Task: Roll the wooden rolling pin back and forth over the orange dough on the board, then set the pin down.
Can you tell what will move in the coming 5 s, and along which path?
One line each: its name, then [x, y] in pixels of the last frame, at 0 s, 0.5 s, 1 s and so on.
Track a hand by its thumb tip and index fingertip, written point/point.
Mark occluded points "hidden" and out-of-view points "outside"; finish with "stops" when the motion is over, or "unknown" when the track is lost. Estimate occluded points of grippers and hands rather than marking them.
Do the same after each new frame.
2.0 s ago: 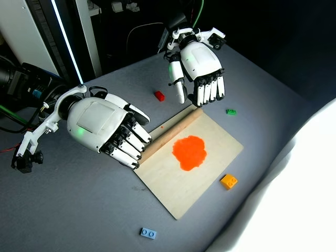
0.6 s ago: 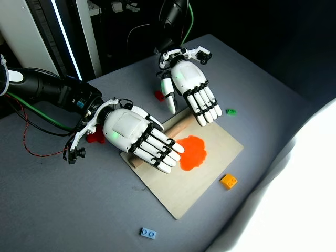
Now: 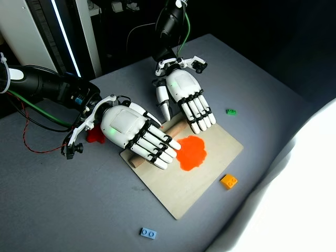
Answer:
wooden rolling pin: [167, 137] [167, 137] [167, 137] [168, 137] [172, 140] [172, 140] [175, 141] [177, 143] [180, 145] [183, 147] [185, 149]
left robot hand: [161, 126]/[180, 148] [161, 130]/[181, 152] [160, 132]/[178, 154] [163, 134]/[181, 156] [165, 135]/[183, 157] [166, 137]/[185, 160] [169, 139]/[187, 163] [170, 142]/[188, 167] [172, 146]/[190, 171] [173, 149]/[191, 174] [175, 151]/[193, 178]
right robot hand: [169, 120]/[197, 133] [170, 120]/[198, 132] [168, 122]/[196, 134] [171, 124]/[199, 135] [169, 127]/[197, 140] [171, 129]/[200, 142] [173, 131]/[201, 145] [176, 134]/[205, 148] [178, 136]/[208, 150] [181, 138]/[211, 152] [182, 141]/[211, 155]

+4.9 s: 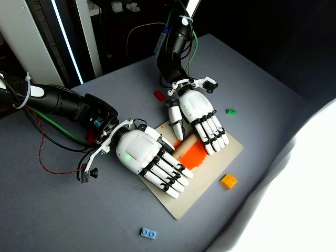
wooden rolling pin: [185, 148] [187, 151] [190, 154] [193, 157] [196, 160] [198, 161] [199, 163] [201, 164] [202, 166] stops
left robot hand: [174, 150]/[192, 176] [176, 155]/[194, 182] [178, 157]/[196, 186] [179, 160]/[197, 190] [181, 164]/[199, 194] [182, 167]/[200, 198] [183, 169]/[201, 200] [185, 171]/[202, 203] [186, 173]/[203, 205] [187, 174]/[203, 206] [190, 173]/[204, 204]
right robot hand: [181, 140]/[211, 154] [183, 143]/[213, 157] [186, 145]/[216, 159] [188, 147]/[219, 161] [190, 150]/[221, 164] [191, 152]/[223, 167] [193, 154]/[225, 169] [196, 155]/[227, 170] [198, 156]/[230, 172] stops

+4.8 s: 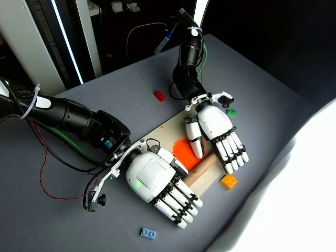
wooden rolling pin: [203, 167] [204, 167] [204, 167] [203, 166] [201, 165] [200, 164] [200, 163] [197, 162] [195, 160] [192, 158] [190, 156]
left robot hand: [188, 174]/[202, 205] [192, 172]/[206, 203] [195, 170]/[208, 201] [194, 169]/[207, 200] [193, 168]/[206, 198] [192, 167]/[205, 197] [190, 165]/[204, 196] [188, 162]/[202, 192] [186, 158]/[199, 188] [183, 156]/[195, 185] [180, 153]/[191, 183]
right robot hand: [200, 157]/[230, 173] [199, 157]/[228, 174] [197, 157]/[226, 173] [194, 155]/[223, 172] [191, 153]/[221, 170] [193, 151]/[222, 168] [193, 148]/[222, 165] [189, 145]/[218, 163] [184, 143]/[213, 161] [183, 140]/[211, 159] [183, 138]/[209, 156]

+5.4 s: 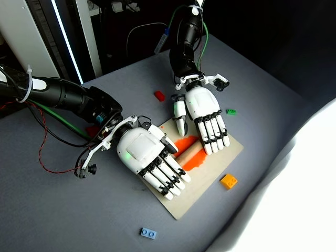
wooden rolling pin: [187, 154] [185, 152] [181, 150] [178, 147] [175, 144] [173, 142] [172, 141] stops
left robot hand: [177, 152]/[190, 181] [175, 150]/[187, 178] [172, 147]/[183, 175] [169, 144]/[181, 172] [167, 143]/[178, 170] [165, 142]/[177, 168] [164, 141]/[176, 167] [162, 139]/[175, 166] [165, 139]/[179, 166] [174, 138]/[192, 167] [182, 138]/[204, 169]
right robot hand: [182, 135]/[208, 154] [180, 133]/[206, 152] [176, 131]/[201, 151] [176, 129]/[200, 149] [175, 127]/[198, 147] [174, 124]/[196, 145] [172, 123]/[193, 143] [171, 122]/[192, 142] [172, 120]/[193, 142] [175, 118]/[197, 141] [179, 116]/[202, 141]

